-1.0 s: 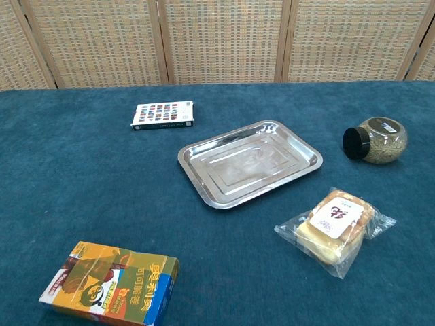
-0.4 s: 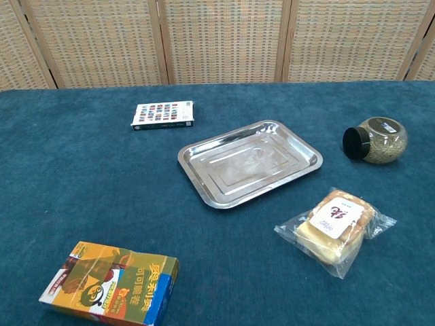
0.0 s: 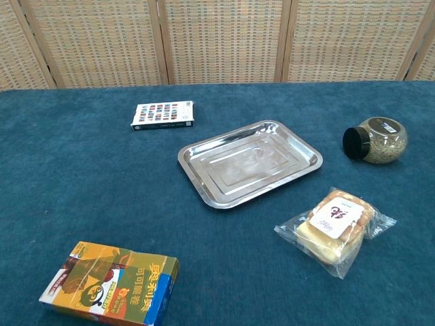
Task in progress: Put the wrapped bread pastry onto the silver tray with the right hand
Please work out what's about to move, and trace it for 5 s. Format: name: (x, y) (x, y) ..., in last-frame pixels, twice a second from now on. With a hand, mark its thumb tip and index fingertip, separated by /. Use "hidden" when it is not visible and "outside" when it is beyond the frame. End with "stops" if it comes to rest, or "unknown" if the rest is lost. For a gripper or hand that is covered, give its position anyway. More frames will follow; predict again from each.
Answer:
wrapped bread pastry: (335, 229) (335, 229) (335, 229) (335, 229) (335, 229) (335, 229) (335, 229) (334, 228) (336, 231) (357, 247) (350, 234)
silver five-fingered robot hand: outside outside outside outside (429, 255)/(354, 175) (404, 260)/(327, 183) (386, 276)/(309, 203) (372, 271)/(298, 203) (363, 270)/(298, 212) (361, 268)/(321, 233) (352, 252)/(315, 220)

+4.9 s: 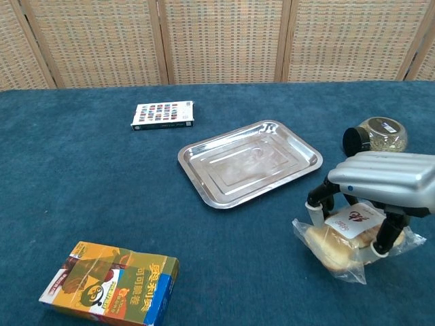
wrapped bread pastry: (354, 239) (334, 214) (304, 188) (284, 166) (273, 156) (265, 152) (259, 153) (255, 159) stops
silver five-fingered robot hand: (355, 257)/(319, 225) (336, 229)/(299, 202) (301, 200)/(269, 179) (279, 177)/(251, 158) (267, 165)/(241, 149) (258, 159)/(235, 144) (253, 158)/(227, 141) (257, 155)/(216, 125) (270, 137)/(224, 104) (317, 99)/(266, 50) outside

